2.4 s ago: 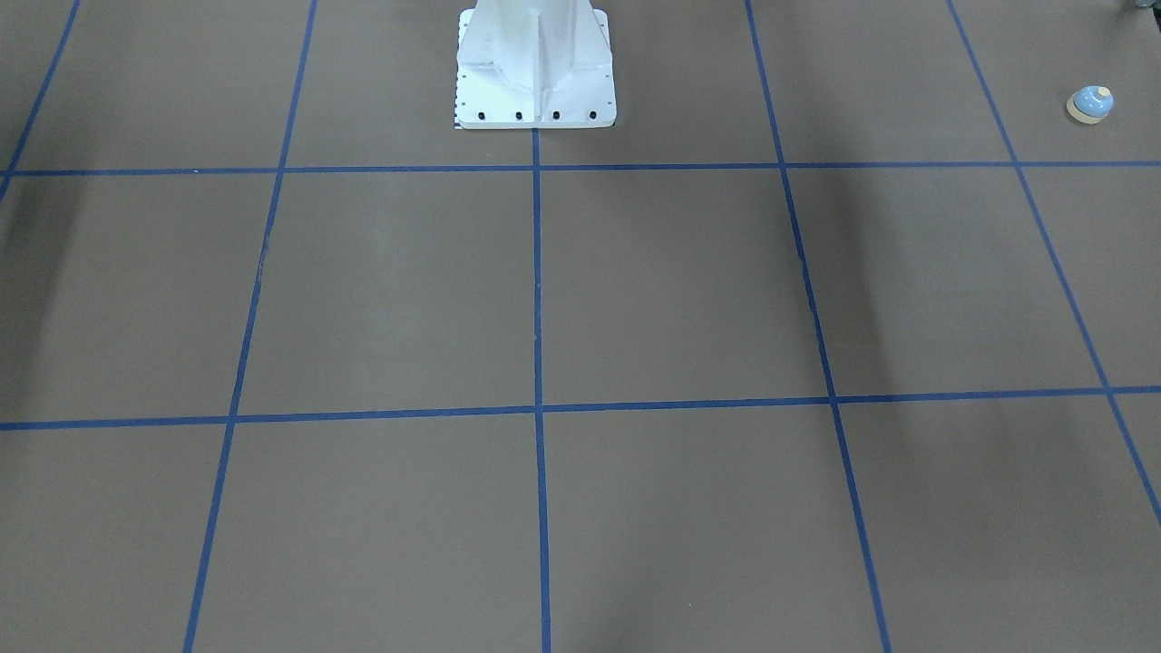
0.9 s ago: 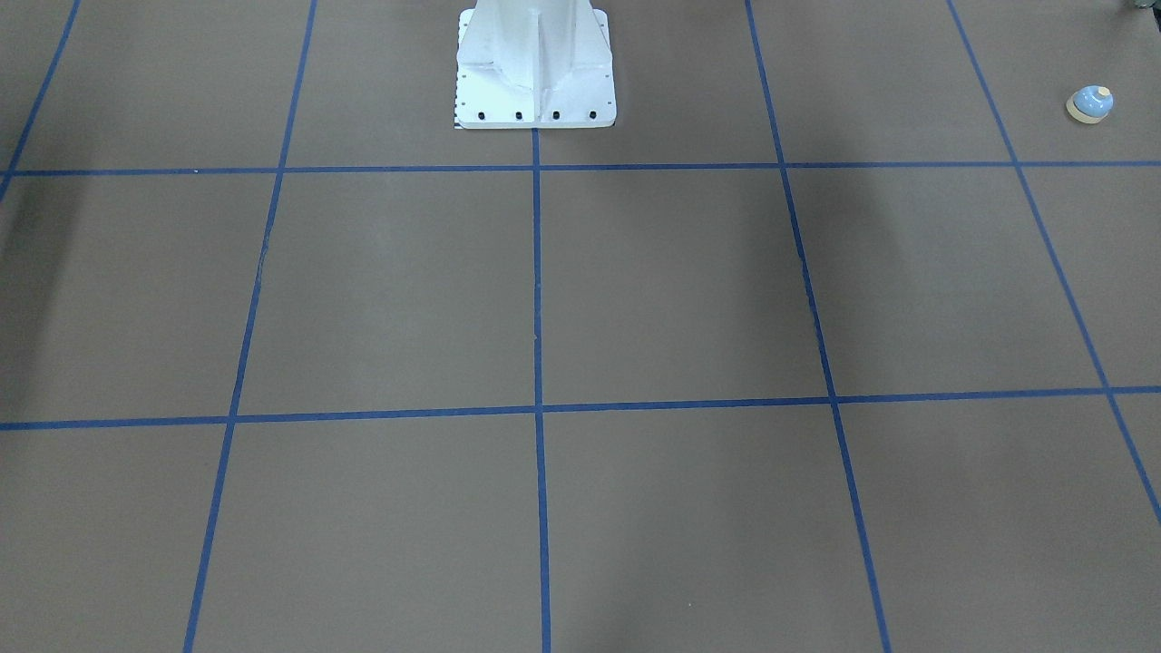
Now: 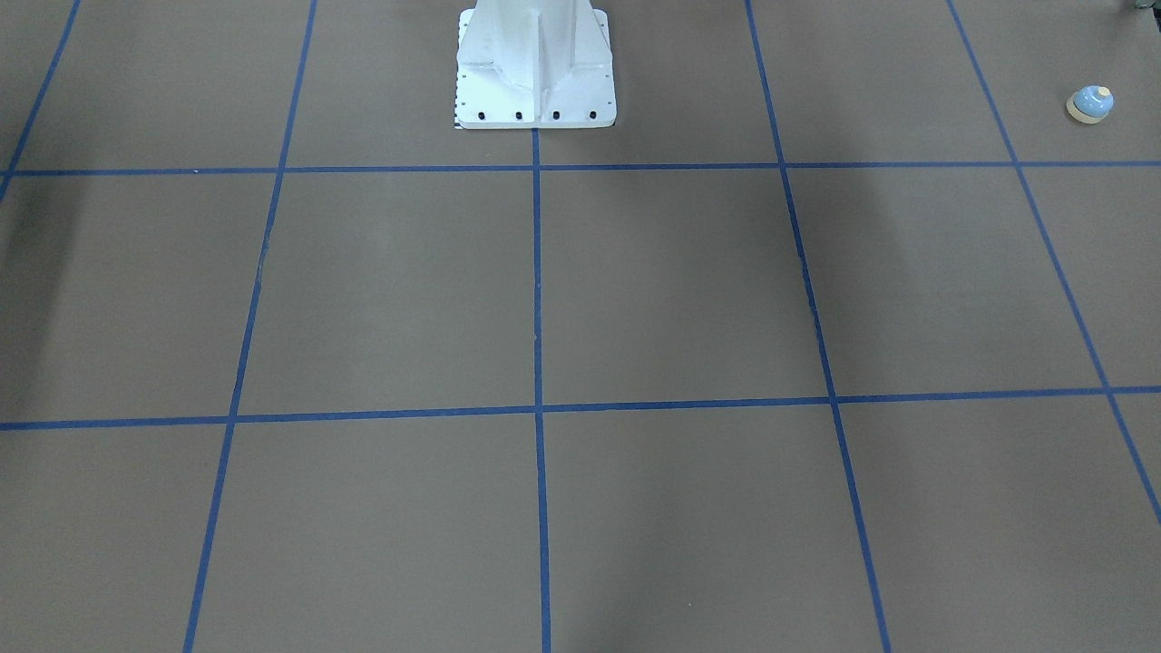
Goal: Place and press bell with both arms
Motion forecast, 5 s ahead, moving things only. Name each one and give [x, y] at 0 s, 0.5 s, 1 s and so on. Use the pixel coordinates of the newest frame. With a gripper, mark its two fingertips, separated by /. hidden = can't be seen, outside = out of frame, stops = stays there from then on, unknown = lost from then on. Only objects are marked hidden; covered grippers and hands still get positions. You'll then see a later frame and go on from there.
robot's left gripper: outside outside/[1126, 164] [1121, 103]/[1054, 154] [1085, 61]/[1043, 120] [1077, 53]/[1063, 110] [1069, 77]/[1074, 125] [1070, 85]/[1081, 128] [1076, 92]/[1088, 134] [1071, 86]/[1084, 126] [1076, 83]/[1089, 123] [1094, 84]/[1107, 124]

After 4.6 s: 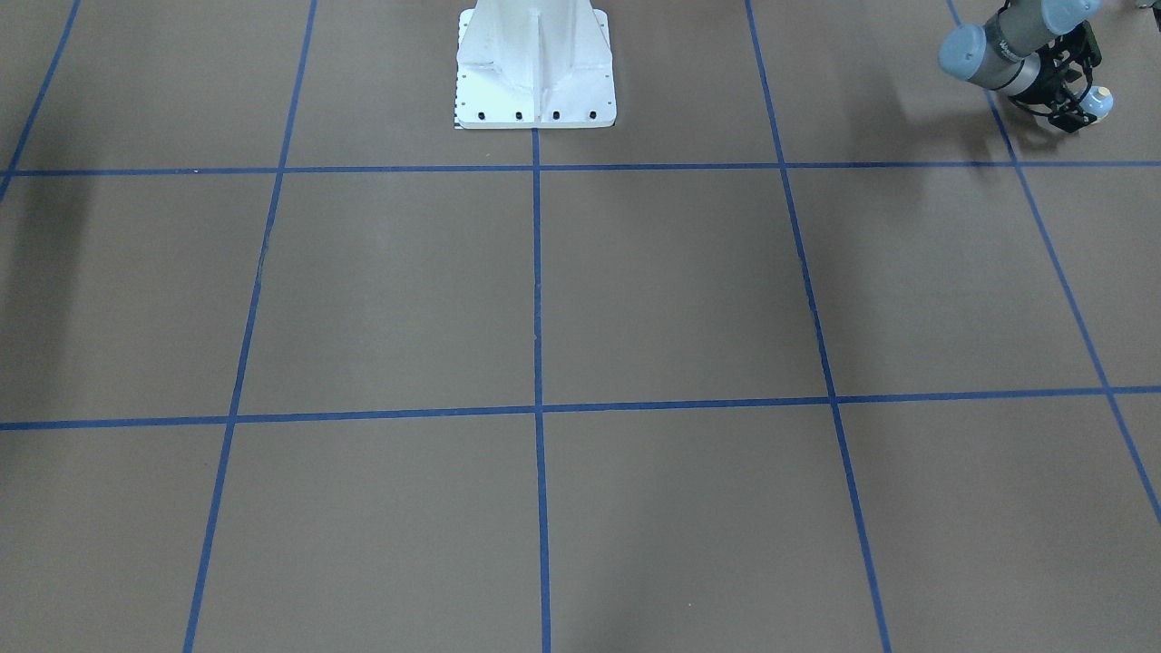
light blue bell: [1090, 105] [1092, 104] [1100, 85] [1110, 65] [1119, 45] [1097, 28] [1072, 18] [1040, 104] [1013, 190] [1005, 272] [927, 319]
robot's left gripper: [1079, 82]/[1092, 123] [1095, 84]/[1108, 124] [1101, 86]/[1113, 124] [1108, 81]/[1117, 109] [1127, 27]/[1133, 60] outside/[1108, 24] outside/[1073, 37] [1014, 101]/[1000, 140] [1047, 168]/[1022, 210] [1050, 256]/[1016, 297] [999, 332]/[955, 364]

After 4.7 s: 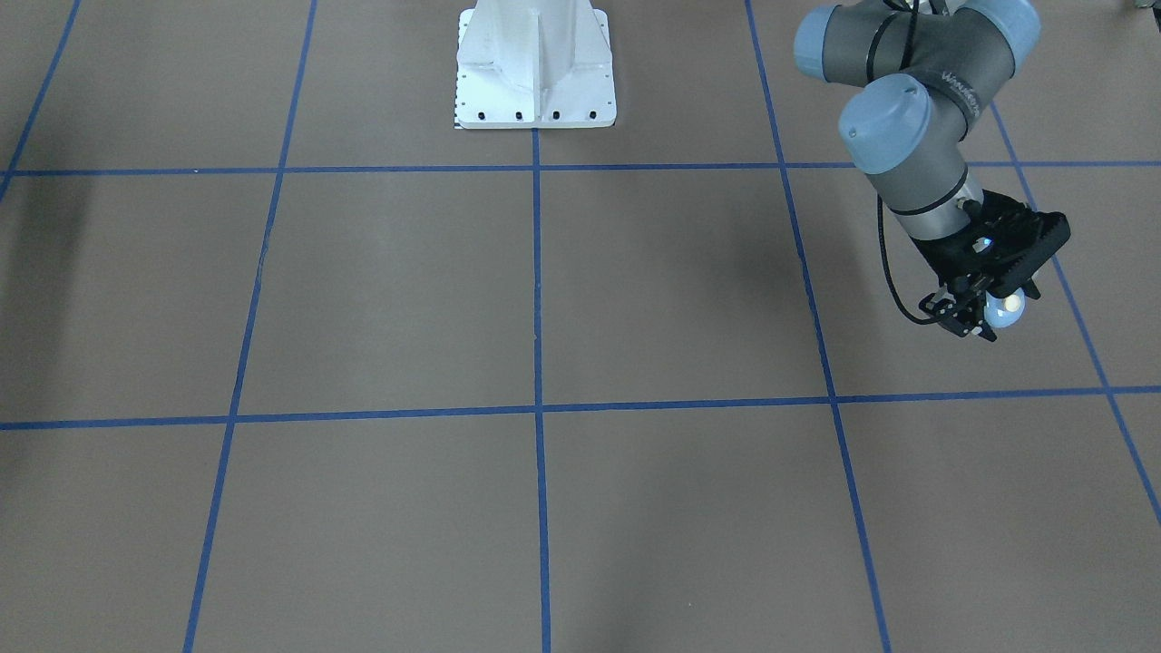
light blue bell: [1001, 308] [866, 328] [730, 347] [621, 364] [576, 373] [537, 381] stops
robot's left gripper: [1032, 299]/[993, 335] [942, 353]/[893, 377] [755, 381]/[705, 379] [624, 384]/[577, 374] [569, 397]/[525, 385] [554, 406]/[510, 396] [551, 404]/[508, 393] [549, 391]/[486, 373] [572, 423]/[503, 404] [681, 478]/[607, 465] [814, 501]/[737, 483]
robot's right gripper: outside outside outside outside outside outside outside outside outside outside [207, 376]/[178, 380]

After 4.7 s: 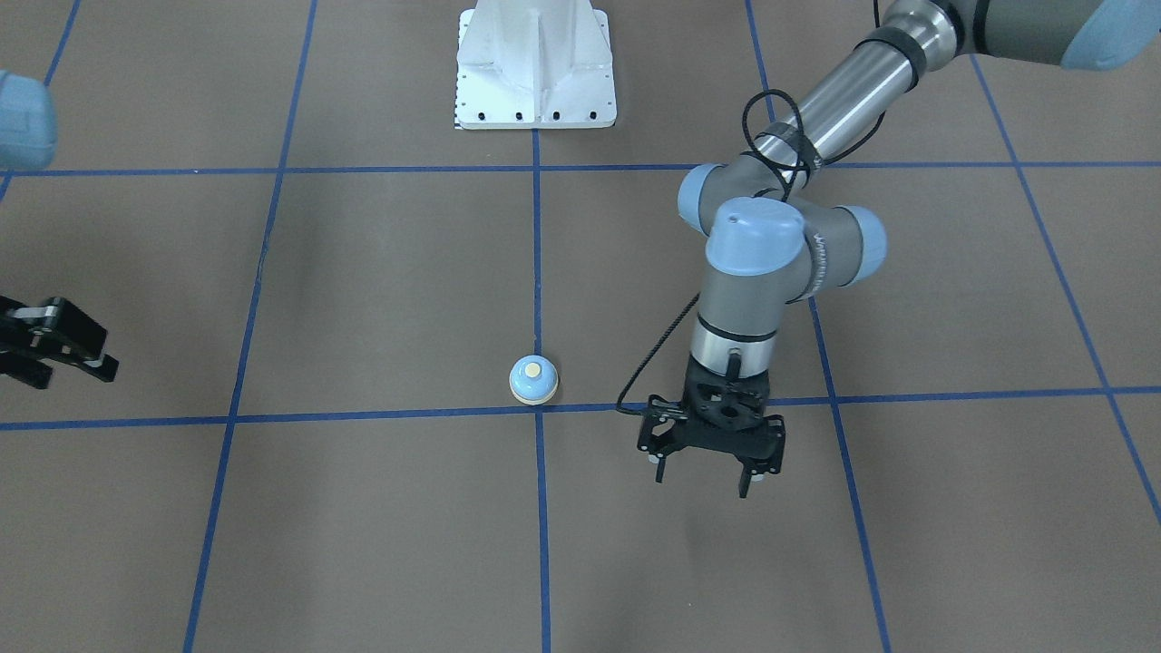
robot's left gripper: [734, 492]/[659, 477] [883, 498]/[805, 477] [1047, 456]/[967, 435] outside/[1103, 396] outside/[1134, 384] stops
robot's right gripper: [102, 377]/[27, 386] [282, 367]/[281, 367] [432, 371]/[432, 371] [517, 387]/[517, 387] [530, 394]/[530, 394] [531, 393]/[531, 393] [534, 388]/[534, 388] stops

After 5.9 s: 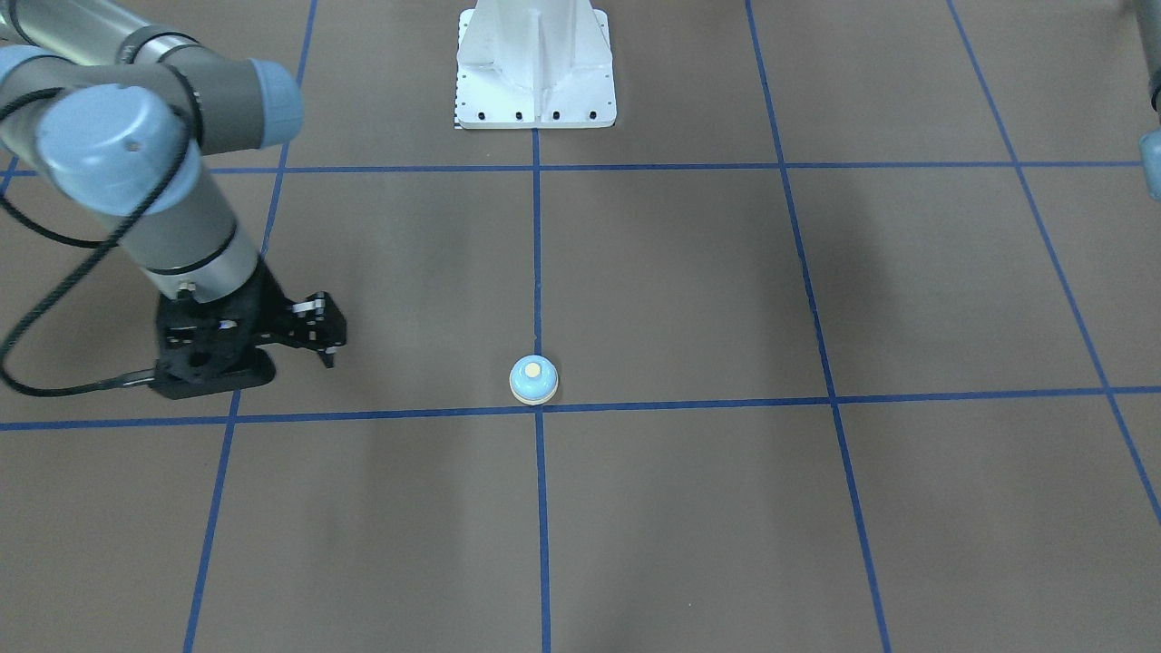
robot's right gripper: [329, 373]/[257, 384] [76, 366]/outside outside outside outside outside outside outside outside stops

